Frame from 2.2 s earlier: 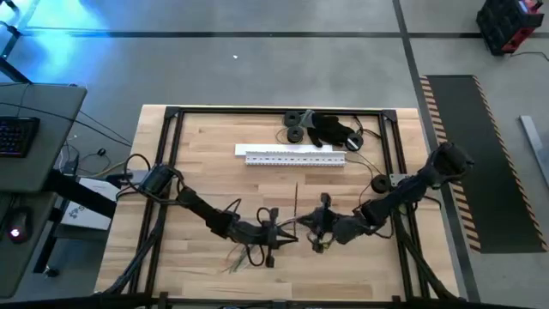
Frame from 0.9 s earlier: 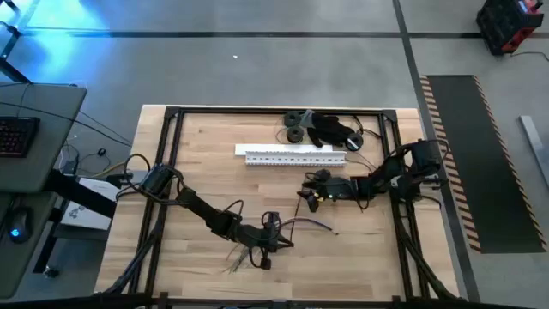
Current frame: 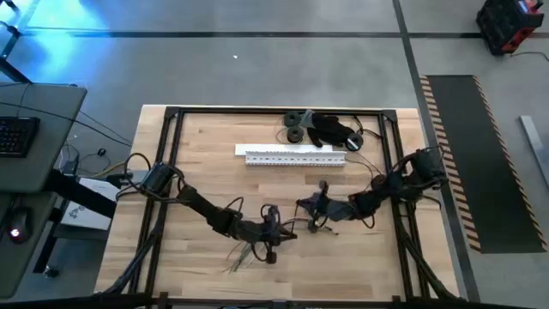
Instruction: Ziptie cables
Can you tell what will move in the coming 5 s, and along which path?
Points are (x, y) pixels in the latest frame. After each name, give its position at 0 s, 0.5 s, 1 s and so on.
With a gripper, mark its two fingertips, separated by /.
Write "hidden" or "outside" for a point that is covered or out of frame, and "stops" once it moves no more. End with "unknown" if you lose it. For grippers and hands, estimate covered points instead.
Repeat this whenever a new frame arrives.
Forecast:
black zip tie: (294, 218) (295, 219) (294, 220) (293, 221) (293, 223) (292, 225) (291, 228) (291, 229) stops
left gripper: (298, 235)/(298, 237) (298, 228)/(298, 230) (295, 225)/(294, 227) (293, 226)/(293, 228) (292, 231)/(291, 233) (291, 234)/(290, 235) (290, 236)/(289, 238) (290, 238)/(289, 240) (289, 240)/(288, 241) stops
right gripper: (296, 201)/(296, 203) (297, 204)/(297, 206) (293, 209)/(293, 210) (293, 210)/(293, 212) (293, 206)/(293, 208) (292, 211)/(292, 213) (292, 217)/(292, 218) (291, 219)/(291, 221) (291, 219)/(291, 220) (291, 218)/(290, 220) (290, 223)/(290, 225)

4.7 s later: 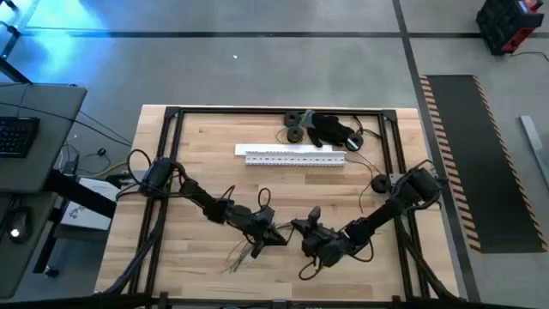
black zip tie: (291, 232) (291, 233) (291, 233) (291, 235) (292, 236) (292, 237) (291, 237) (291, 236) (291, 233) (295, 228) (305, 224)
left gripper: (287, 243)/(287, 245) (287, 243)/(287, 245) (287, 243)/(287, 245) (287, 244)/(287, 245) (287, 244)/(287, 245) (287, 244)/(287, 245) (288, 243)/(287, 245) (288, 241)/(288, 243) (289, 239)/(289, 241) (292, 235)/(291, 237) (300, 233)/(299, 235)
right gripper: (291, 221)/(291, 222) (290, 225)/(290, 227) (290, 225)/(290, 227) (291, 228)/(291, 230) (290, 227)/(290, 228) (289, 228)/(289, 230) (286, 230)/(286, 231) (285, 232)/(285, 233) (287, 230)/(286, 233) (299, 226)/(295, 236) (306, 236)/(302, 249)

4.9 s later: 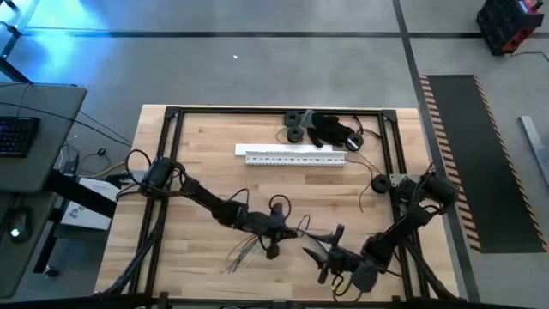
black zip tie: (304, 224) (309, 224) (312, 219) (315, 215) (316, 213) (313, 216) (311, 218) (309, 227) (308, 236) (309, 240) (310, 244)
left gripper: (298, 234)/(298, 236) (304, 230)/(304, 232) (302, 232)/(302, 234) (301, 235)/(300, 236) (300, 236)/(300, 238) (301, 237)/(300, 239) (301, 238)/(301, 240) (302, 238)/(301, 240) (302, 239)/(301, 241) (301, 243)/(300, 245) (299, 246)/(298, 248)
right gripper: (307, 234)/(302, 248) (304, 242)/(300, 253) (316, 229)/(311, 239) (327, 216)/(322, 224) (331, 208)/(326, 214) (323, 205)/(321, 209) (316, 203)/(315, 205) (310, 212)/(309, 214) (307, 223)/(306, 224) (309, 227)/(308, 229) (311, 232)/(310, 233)

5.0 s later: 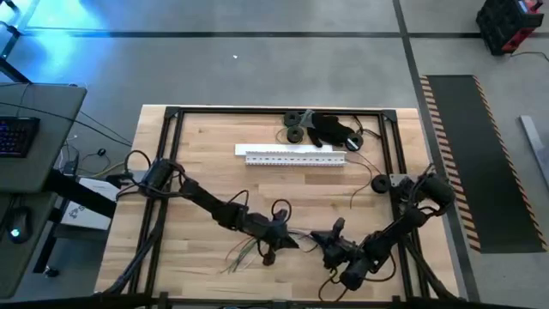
left gripper: (299, 246)/(298, 248) (300, 246)/(299, 248) (300, 245)/(299, 247) (300, 245)/(299, 247) (300, 245)/(299, 247) (299, 246)/(298, 248) (299, 245)/(298, 247) (302, 233)/(302, 237) (308, 217)/(308, 225) stops
right gripper: (311, 232)/(310, 233) (311, 235)/(310, 236) (310, 237)/(310, 238) (310, 235)/(309, 237) (309, 234)/(309, 236) (308, 234)/(307, 235) (307, 232)/(306, 234) (308, 228)/(307, 230) (309, 224)/(308, 226) (311, 223)/(310, 225) (313, 220)/(312, 221)

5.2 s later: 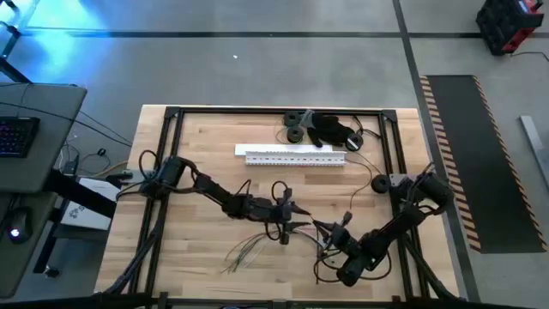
black zip tie: (317, 247) (317, 250) (316, 253) (316, 254) (317, 255) (319, 254) (318, 253) (317, 256) stops
left gripper: (311, 214)/(311, 223) (318, 220)/(317, 229) stops
right gripper: (313, 220)/(312, 221) (314, 221)/(313, 223) (315, 222)/(314, 224) (315, 223)/(314, 225) (316, 223)/(315, 225) (315, 223)/(314, 226) (313, 222)/(312, 226) (316, 249)/(315, 252) (317, 277)/(318, 280) (310, 278)/(310, 281) (303, 279)/(303, 281)

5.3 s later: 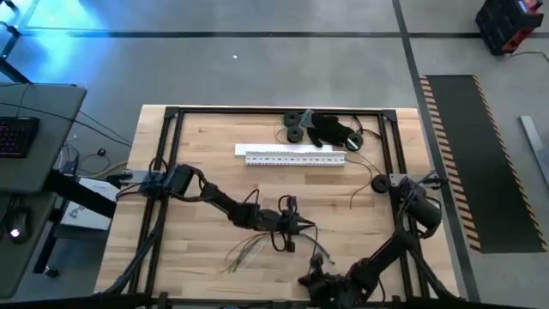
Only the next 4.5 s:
black zip tie: (314, 256) (313, 255) (313, 255) (314, 258) (316, 270) (311, 269) (307, 268) (301, 264) (291, 249) (288, 235)
left gripper: (316, 224)/(316, 226) (316, 225)/(316, 227) (315, 226)/(315, 228) (312, 227)/(312, 230) (299, 224)/(298, 229) (291, 225)/(289, 231) (282, 226)/(280, 234) (276, 227)/(274, 235) (279, 229)/(278, 234) (280, 231)/(279, 234)
right gripper: (298, 279)/(298, 282) (304, 266)/(304, 268) (308, 254)/(308, 256) (309, 254)/(309, 256) (309, 268)/(309, 271) (308, 276)/(309, 278) (308, 283)/(309, 285) (305, 285)/(306, 288) (290, 270)/(291, 272) (280, 257)/(281, 260)

